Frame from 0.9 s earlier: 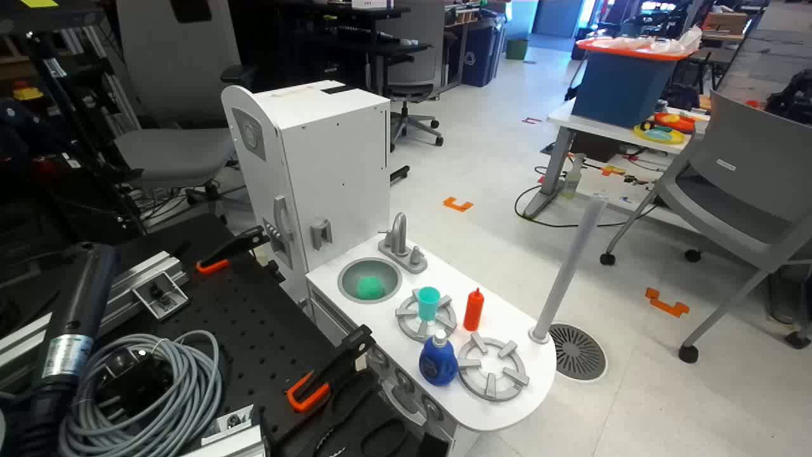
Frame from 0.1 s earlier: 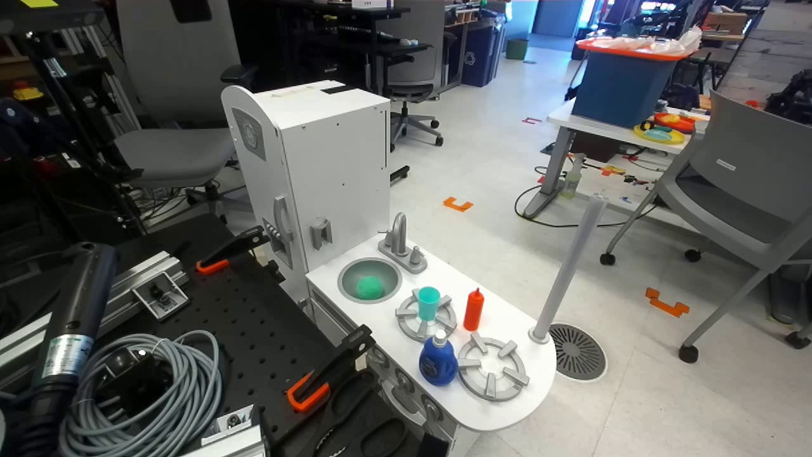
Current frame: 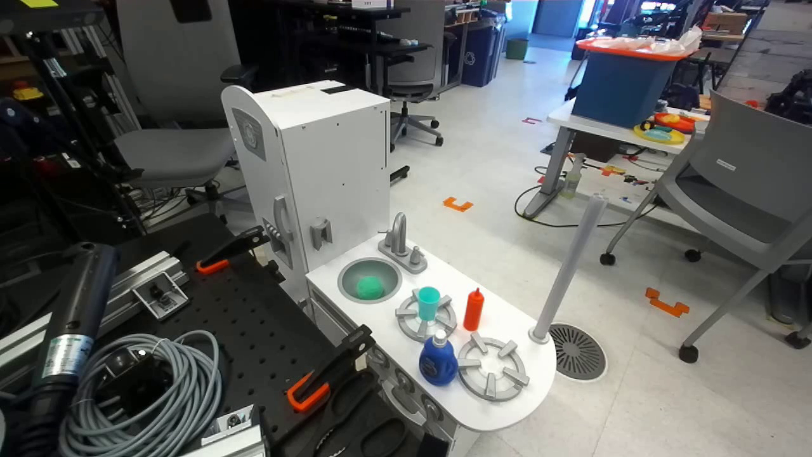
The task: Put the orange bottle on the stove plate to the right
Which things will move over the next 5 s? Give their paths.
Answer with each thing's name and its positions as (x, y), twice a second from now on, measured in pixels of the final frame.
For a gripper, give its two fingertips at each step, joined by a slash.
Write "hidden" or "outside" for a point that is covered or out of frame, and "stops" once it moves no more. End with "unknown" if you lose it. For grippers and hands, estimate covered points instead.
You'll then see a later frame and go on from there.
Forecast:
gripper: (196, 18)/outside (196, 18)/outside (241, 42)/(210, 6) (372, 156)/(335, 125) (448, 228)/(413, 195) (477, 286)/(449, 253) (492, 298)/(469, 269) (486, 304)/(467, 278) (484, 310)/(467, 285) (478, 312)/(467, 295) (477, 308)/(471, 298)

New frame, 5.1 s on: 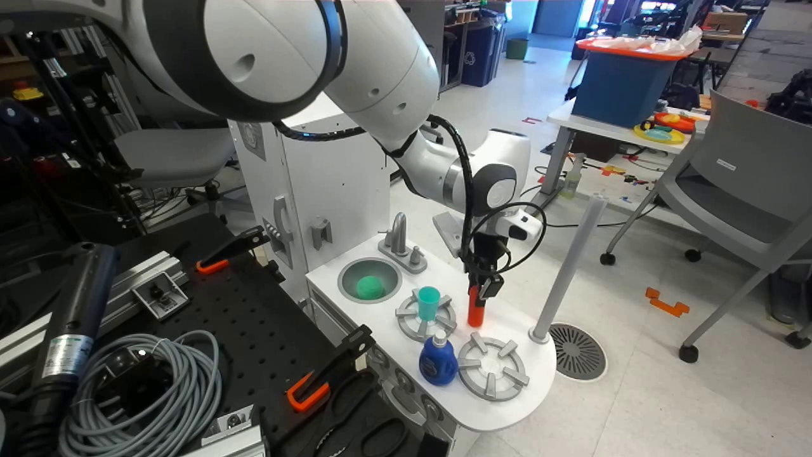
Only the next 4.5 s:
orange squeeze bottle: (477, 306) (475, 313) (468, 313) (474, 315) (487, 319) (499, 337) (496, 348) stops
gripper: (478, 307)/(472, 296) (477, 313)/(471, 302) (470, 317)/(465, 305) (465, 318)/(460, 303) (486, 325)/(483, 309) (499, 345)/(497, 329) (497, 352)/(495, 336) (491, 364)/(487, 335) (482, 353)/(472, 319) (450, 339)/(437, 308)

